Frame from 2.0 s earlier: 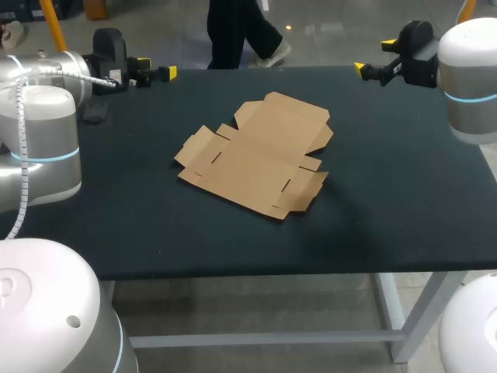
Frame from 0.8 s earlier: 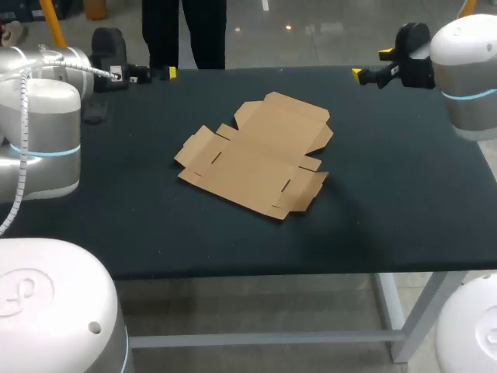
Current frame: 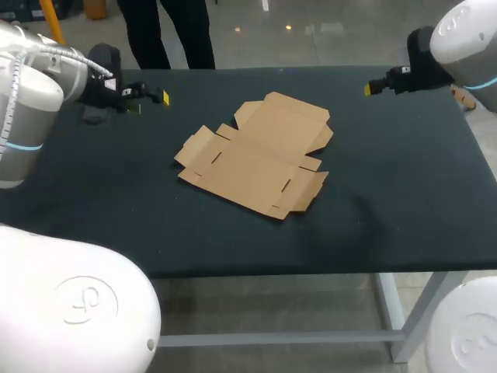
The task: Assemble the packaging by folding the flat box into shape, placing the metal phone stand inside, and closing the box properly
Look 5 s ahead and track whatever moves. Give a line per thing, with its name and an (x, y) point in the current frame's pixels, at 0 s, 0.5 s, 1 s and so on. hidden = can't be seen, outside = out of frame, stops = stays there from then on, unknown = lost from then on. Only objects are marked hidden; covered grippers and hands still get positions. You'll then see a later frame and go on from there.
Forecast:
robot's left gripper: (148, 103) (148, 103) (150, 107) (151, 119) (160, 126) (161, 126) (168, 133) (173, 132) (180, 139) (185, 145) (179, 143)
robot's right gripper: (386, 91) (385, 91) (384, 102) (379, 119) (384, 126) (386, 127) (390, 132) (390, 134) stops

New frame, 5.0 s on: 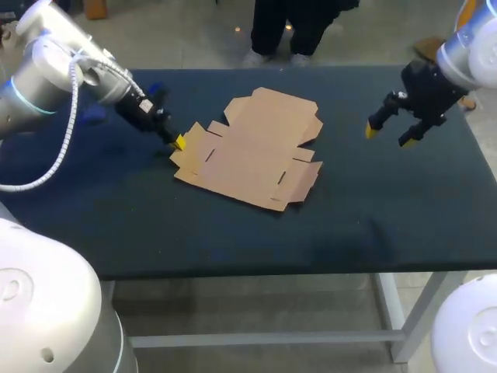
brown cardboard box blank: (251, 152) (243, 153) (240, 155) (238, 156) (238, 156) (239, 159) (241, 164) (242, 170) (242, 172) (239, 174) (238, 178)
robot's left gripper: (179, 143) (169, 154) (160, 161) (157, 148) (163, 146) (169, 148) (174, 150) (170, 165) (168, 173) (164, 176) (163, 179)
robot's right gripper: (389, 138) (389, 138) (389, 138) (388, 139) (387, 144) (387, 151) stops

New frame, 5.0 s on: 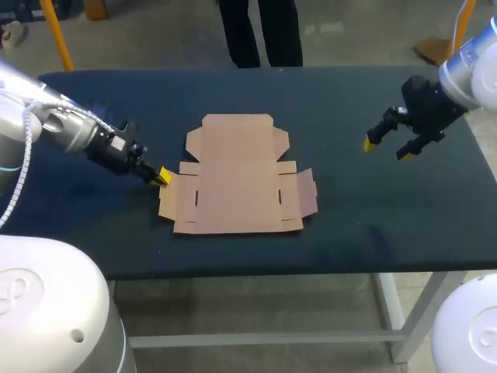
robot's left gripper: (163, 179) (149, 155) (135, 130) (130, 130) (130, 140) (129, 140) (141, 147) (149, 155) (153, 159) (159, 159) (164, 163)
robot's right gripper: (387, 151) (387, 151) (387, 148) (375, 139) (352, 139) (352, 142) (339, 148) (323, 153) (318, 157) (318, 158) (312, 162)

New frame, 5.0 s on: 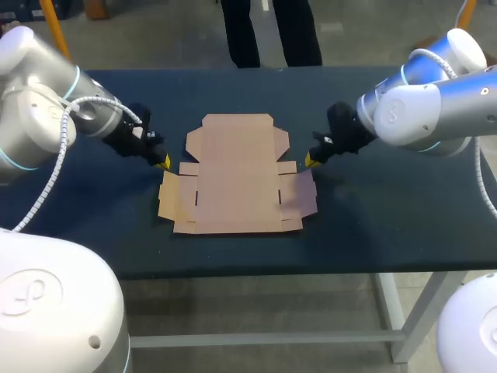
robot's left gripper: (164, 163) (168, 164) (170, 165) (174, 168) (176, 167) (178, 166) (181, 166) (182, 166) (187, 167) (192, 167) (197, 167)
robot's right gripper: (312, 162) (309, 163) (303, 165) (301, 165) (299, 165) (296, 162) (292, 162) (290, 162) (287, 162) (285, 162) (282, 161)

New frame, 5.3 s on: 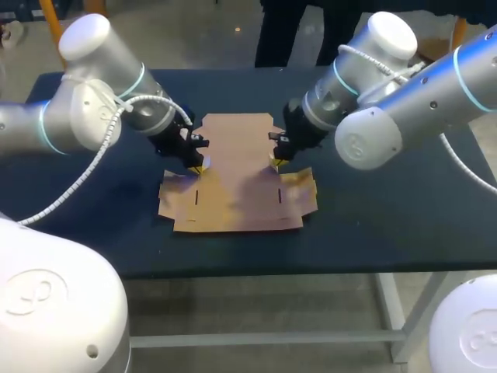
robot's left gripper: (198, 167) (201, 167) (204, 166) (206, 169) (204, 165) (192, 154) (181, 157) (170, 174) (157, 198) (146, 220) (151, 230)
robot's right gripper: (280, 161) (278, 162) (274, 163) (273, 168) (277, 164) (298, 151) (312, 152) (330, 166) (342, 185) (345, 208) (346, 221)

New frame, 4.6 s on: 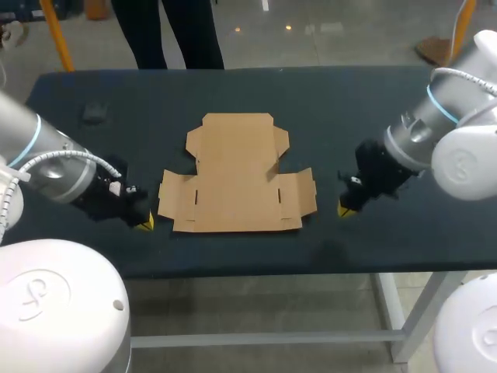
robot's left gripper: (146, 223) (153, 230) (153, 228) (154, 229) (156, 230) (158, 230) (165, 230) (168, 230) (169, 231) stops
robot's right gripper: (345, 212) (346, 222) (341, 224) (325, 226) (313, 229) (309, 228) (308, 227) (308, 227) stops

